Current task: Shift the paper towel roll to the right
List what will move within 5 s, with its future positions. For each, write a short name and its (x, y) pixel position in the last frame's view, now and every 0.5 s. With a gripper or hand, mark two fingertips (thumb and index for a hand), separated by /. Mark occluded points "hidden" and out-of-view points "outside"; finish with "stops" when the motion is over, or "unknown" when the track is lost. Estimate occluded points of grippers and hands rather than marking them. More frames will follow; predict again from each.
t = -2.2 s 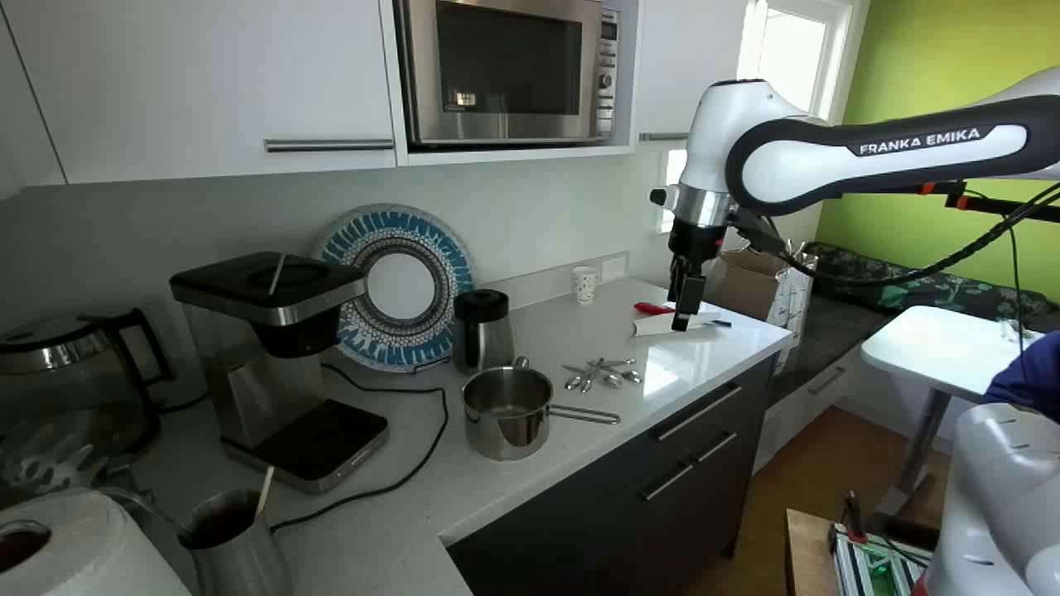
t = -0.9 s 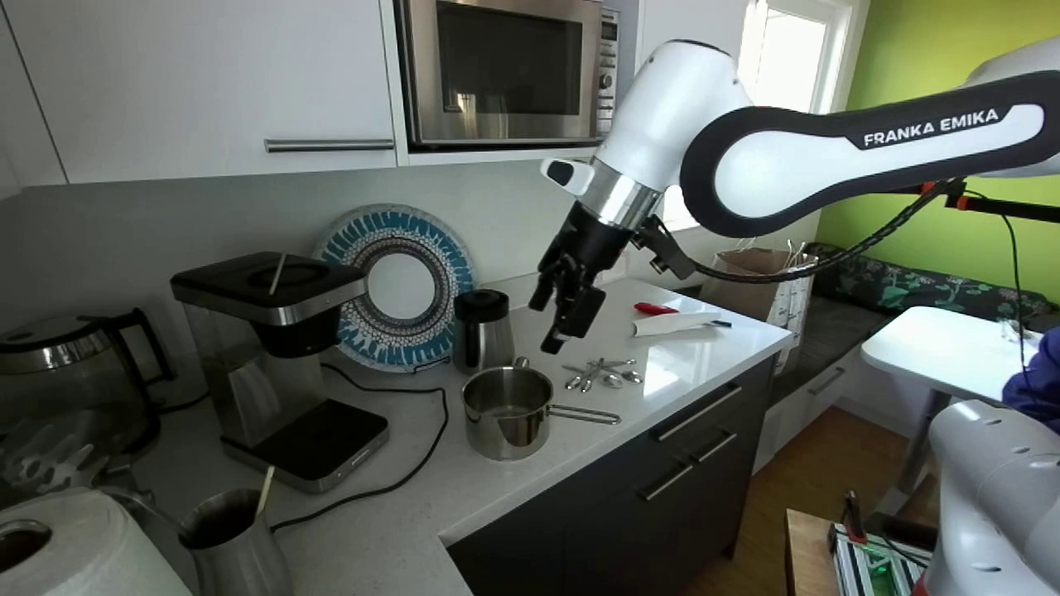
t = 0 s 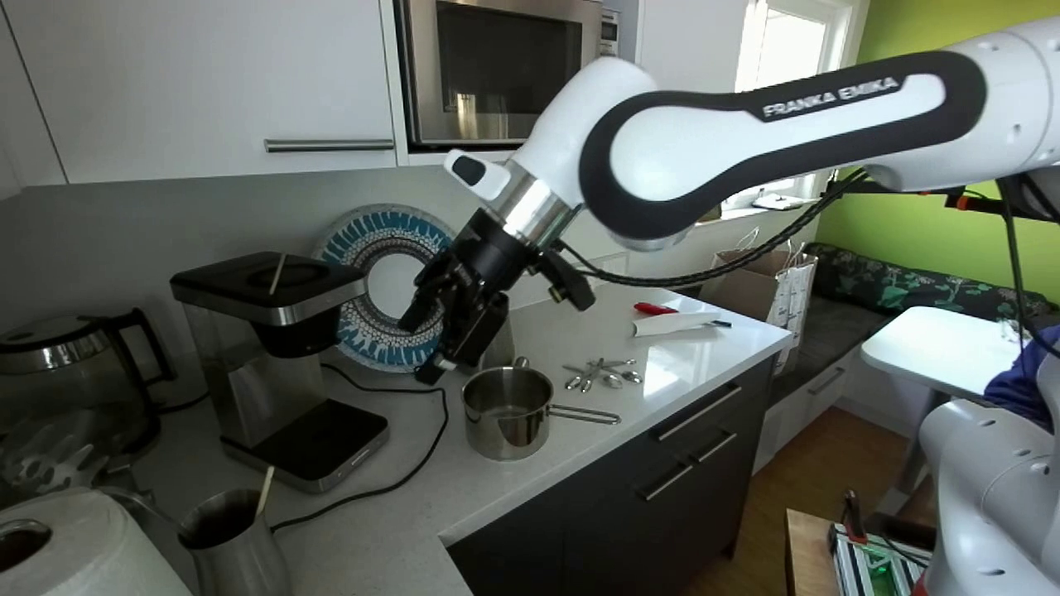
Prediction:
white paper towel roll: (79, 560) (79, 560) (79, 560) (79, 560) (79, 560) (79, 560) (79, 560) (79, 560) (85, 560) (98, 555) (159, 543)
gripper: (402, 333)/(421, 382) (214, 431)/(250, 500) (197, 423)/(231, 492) (142, 417)/(167, 472) (75, 493)/(91, 534) (46, 497)/(60, 544) (7, 521)/(15, 550) outside outside/(1, 558) outside (72, 463)/(74, 471)

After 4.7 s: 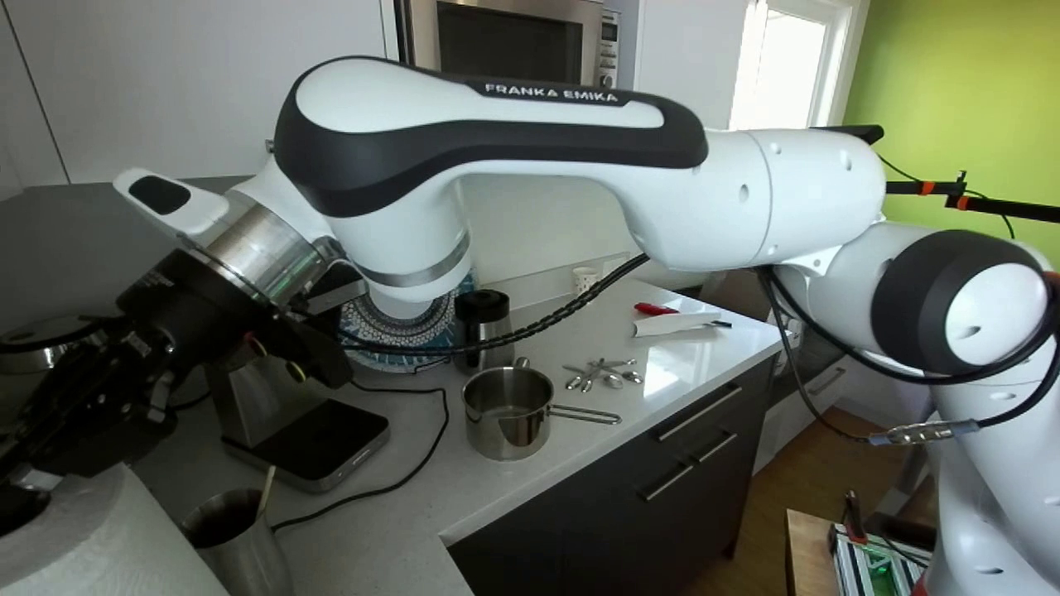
white paper towel roll: (103, 553) (187, 537) (285, 523) (369, 496) (421, 444) (474, 392) (536, 330) (590, 284) (612, 287) (634, 290) (647, 291)
gripper: outside (122, 451)/(125, 458) (285, 393)/(286, 399) (320, 404)/(321, 410) (425, 292)/(424, 296) (451, 267)/(450, 272) (507, 196)/(505, 199) (553, 185)/(550, 188) (588, 191)/(585, 192) (648, 204)/(645, 205) (639, 207)/(635, 208)

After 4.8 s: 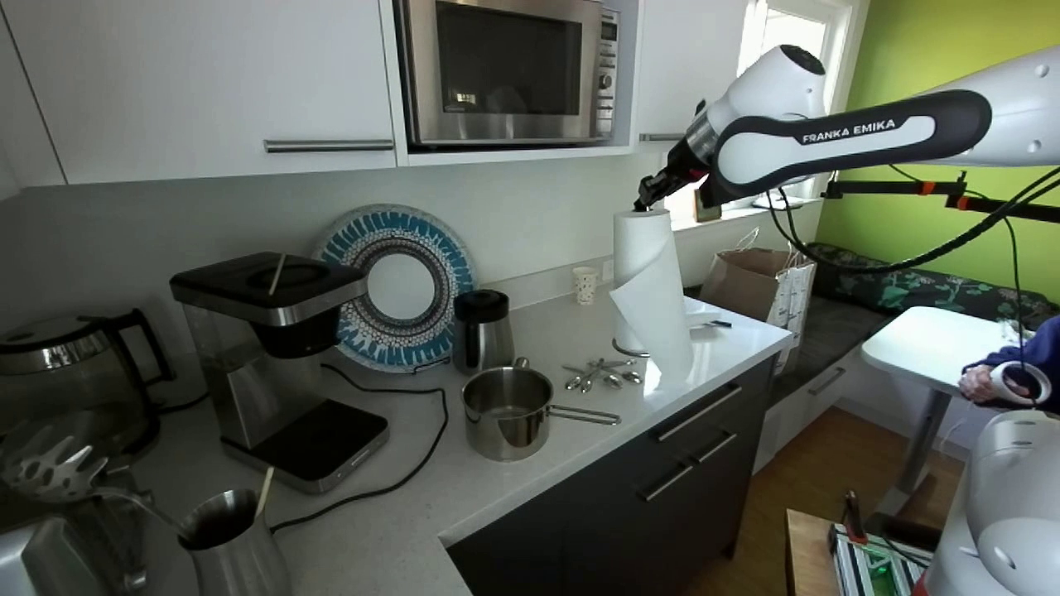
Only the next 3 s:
white paper towel roll: (648, 291) (647, 290) (644, 289) (627, 292) (612, 295) stops
human hand: (984, 379)/(971, 396) (978, 384)/(966, 400) (970, 390)/(960, 406) (956, 408)/(945, 424) (946, 421)/(934, 437) outside outside
gripper: (641, 205)/(637, 206) (640, 220)/(636, 220) (653, 218)/(649, 218) (638, 231)/(634, 231) (615, 231)/(611, 230) (617, 213)/(597, 212) (600, 216)/(568, 215)

